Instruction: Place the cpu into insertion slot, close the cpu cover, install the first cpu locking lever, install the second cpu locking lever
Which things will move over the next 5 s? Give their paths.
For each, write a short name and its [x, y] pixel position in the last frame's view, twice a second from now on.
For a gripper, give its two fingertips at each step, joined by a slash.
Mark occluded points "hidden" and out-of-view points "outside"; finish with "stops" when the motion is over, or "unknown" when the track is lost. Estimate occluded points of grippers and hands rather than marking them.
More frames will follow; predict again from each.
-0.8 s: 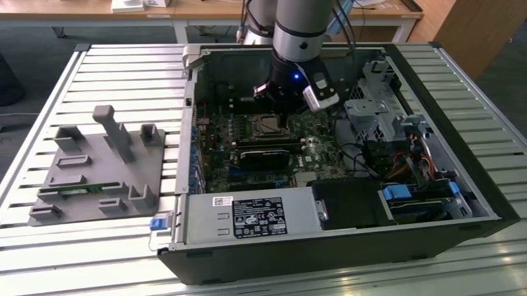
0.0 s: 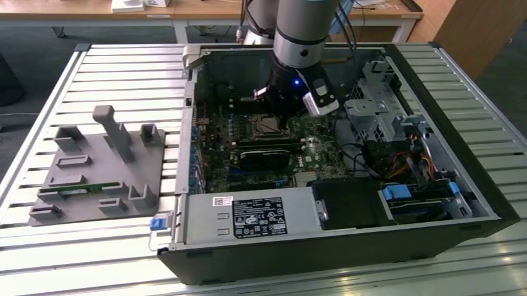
metal CPU locking lever: [271, 127] [269, 128] [267, 129] [266, 130] [265, 131] [264, 132] stops
gripper: [281, 131]/[280, 131] [280, 133]/[280, 133] [273, 135]/[273, 135] [268, 136]/[267, 136] [266, 138]/[266, 138] [265, 141]/[265, 141] [262, 140]/[262, 140] [261, 141]/[261, 141] [259, 143]/[259, 143] stops

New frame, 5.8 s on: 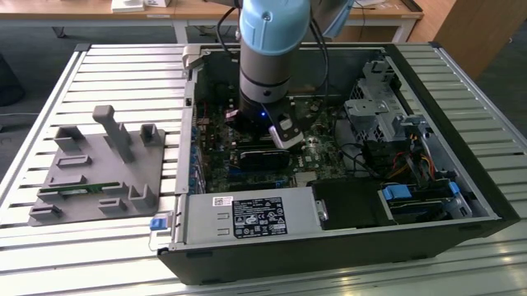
gripper: [256, 145]/[255, 145] [255, 145]/[255, 145] [255, 145]/[255, 145] [253, 145]/[253, 145] [252, 146]/[252, 146] [251, 146]/[251, 146] [252, 144]/[251, 144] [251, 144]/[251, 144] [251, 142]/[251, 142] [252, 138]/[251, 138] [252, 135]/[251, 135]

